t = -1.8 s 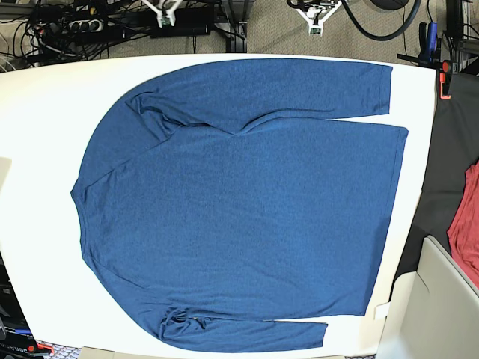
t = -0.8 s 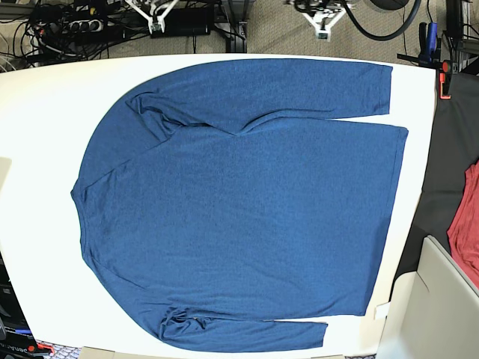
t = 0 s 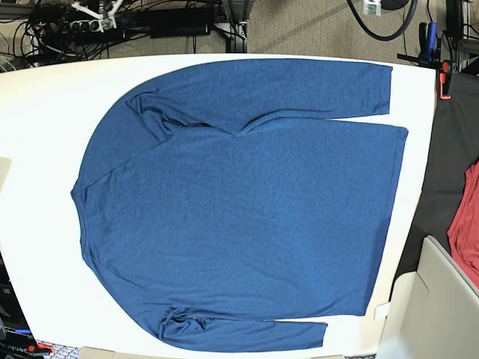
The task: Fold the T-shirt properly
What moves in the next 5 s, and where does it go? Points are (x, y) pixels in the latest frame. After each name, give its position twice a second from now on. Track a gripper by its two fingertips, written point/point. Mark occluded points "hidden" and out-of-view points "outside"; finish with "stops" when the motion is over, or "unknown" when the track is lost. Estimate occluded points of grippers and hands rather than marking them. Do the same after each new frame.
robot's left gripper: outside (378, 27)/(377, 27) (368, 46)/(367, 46) (356, 69)/(355, 69) (355, 80)/(353, 80) (390, 95)/(374, 97) (398, 94)/(380, 98) (389, 92)/(371, 95) (361, 93)/(360, 93) (360, 88)/(359, 88) (360, 83)/(359, 83)
robot's right gripper: (111, 9)/(108, 10) (91, 21)/(87, 22) (63, 40)/(59, 40) (63, 59)/(59, 60) (62, 95)/(58, 95) (83, 103)/(79, 104) (82, 111)/(78, 111) (82, 111)/(78, 112) (91, 108)/(73, 111) (103, 116)/(83, 116) (121, 114)/(106, 109)

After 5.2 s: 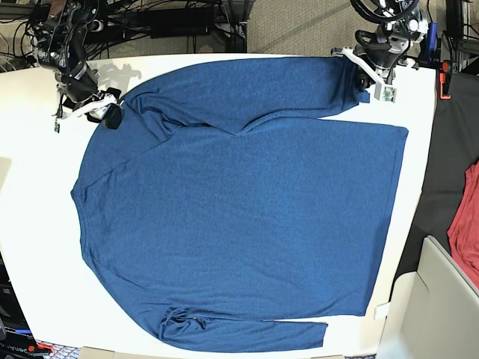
blue long-sleeved T-shirt: (238, 200) (234, 197) (230, 203) (225, 213) (225, 213) (226, 213) (226, 212) (227, 208) (228, 199) (226, 220) (226, 231)
robot's left gripper: (360, 84)/(359, 83) (363, 88)/(361, 88) (376, 84)/(375, 83) (391, 149)/(389, 149) (381, 140)/(380, 140) (401, 122)/(381, 123) (389, 119)/(371, 121) (377, 114)/(376, 114) (390, 98)/(389, 98) (401, 146)/(400, 146) (395, 179)/(394, 179)
robot's right gripper: (121, 117)/(107, 112) (106, 106)/(104, 106) (82, 102)/(81, 101) (83, 129)/(81, 128) (84, 126)/(82, 126) (84, 126)/(82, 126) (84, 127)/(83, 126) (84, 125)/(82, 125) (85, 105)/(84, 105) (73, 164)/(71, 164) (79, 194)/(77, 194)

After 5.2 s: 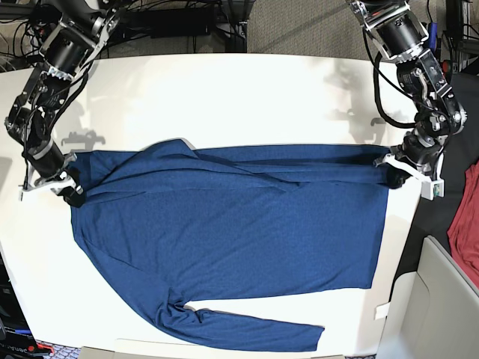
blue long-sleeved T-shirt: (225, 233) (226, 236) (226, 236) (226, 236) (226, 236) (226, 236) (226, 236) (226, 236) (226, 236) (226, 228) (222, 205)
robot's left gripper: (392, 183)/(392, 183) (397, 196)/(396, 197) (396, 185)/(387, 187) (403, 161)/(386, 164) (389, 158)/(374, 163) (375, 163)/(372, 164) (374, 163)/(372, 164) (374, 162)/(372, 164) (374, 162)/(371, 163) (377, 160)/(374, 160) (386, 134)/(384, 134)
robot's right gripper: (85, 201)/(84, 200) (86, 214)/(85, 213) (93, 203)/(86, 196) (69, 185)/(60, 178) (61, 170)/(52, 163) (58, 165)/(49, 156) (81, 183)/(71, 173) (78, 181)/(69, 170) (79, 177)/(71, 166) (79, 173)/(78, 172) (62, 138)/(61, 136)

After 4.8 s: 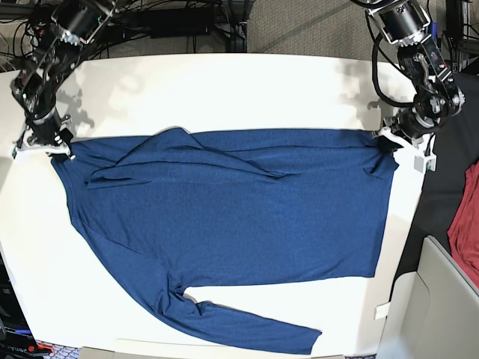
blue long-sleeved T-shirt: (226, 221) (216, 180) (213, 164) (213, 163) (213, 163) (213, 163) (213, 163) (213, 163) (212, 162) (212, 162) (211, 158)
robot's left gripper: (384, 148)/(381, 148) (389, 110)/(386, 110) (388, 90)/(384, 90) (426, 89)/(408, 90) (404, 193)/(389, 197) (376, 218)/(363, 224) (357, 222)/(343, 227) (350, 217)/(349, 217) (351, 210)/(350, 210) stops
robot's right gripper: (69, 158)/(68, 156) (48, 112)/(47, 110) (42, 99)/(39, 96) (17, 101)/(11, 91) (61, 192)/(49, 185) (83, 241)/(71, 234) (84, 243)/(72, 236) (93, 245)/(81, 238) (115, 246)/(101, 244) (106, 228)/(92, 227) (115, 222)/(114, 222)

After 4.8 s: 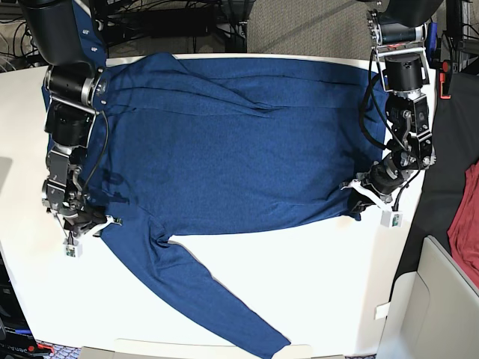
blue long-sleeved T-shirt: (212, 162) (210, 153) (206, 143) (200, 133) (200, 131) (199, 130) (199, 130) (199, 130) (199, 130) (202, 128) (204, 123)
robot's left gripper: (352, 209)/(351, 209) (370, 202)/(368, 203) (371, 172)/(369, 172) (369, 151)/(368, 151) (367, 129)/(366, 128) (375, 122)/(361, 120) (378, 127)/(363, 124) (386, 148)/(363, 143) (396, 149)/(373, 147) stops
robot's right gripper: (107, 225)/(99, 224) (104, 208)/(102, 208) (73, 169)/(72, 169) (50, 139)/(49, 139) (52, 124)/(51, 124) (35, 119)/(32, 119) (57, 183)/(38, 173) (134, 255)/(111, 251) (144, 248)/(120, 248) (147, 231)/(133, 231) (149, 191)/(148, 192)

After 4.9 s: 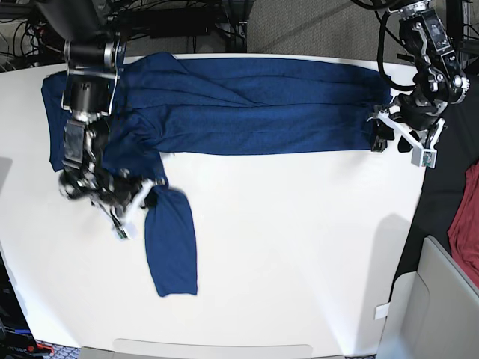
blue long-sleeved T-shirt: (204, 125) (208, 117) (211, 112) stops
robot's left gripper: (397, 149)/(373, 147) (397, 148)/(373, 146) (388, 134)/(365, 132) (388, 135)/(365, 134) (387, 136)/(364, 134) (387, 135)/(364, 133) (388, 136)/(364, 134) (401, 124)/(378, 124) (408, 122)/(384, 121) stops
robot's right gripper: (157, 202)/(155, 202) (176, 138)/(175, 139) (230, 102)/(229, 104) (201, 109)/(188, 124) (156, 174)/(141, 184) (184, 167)/(169, 177) (200, 164)/(197, 166) (307, 157)/(305, 161) (230, 171)/(215, 185) (196, 169)/(179, 185) (201, 161)/(185, 175)

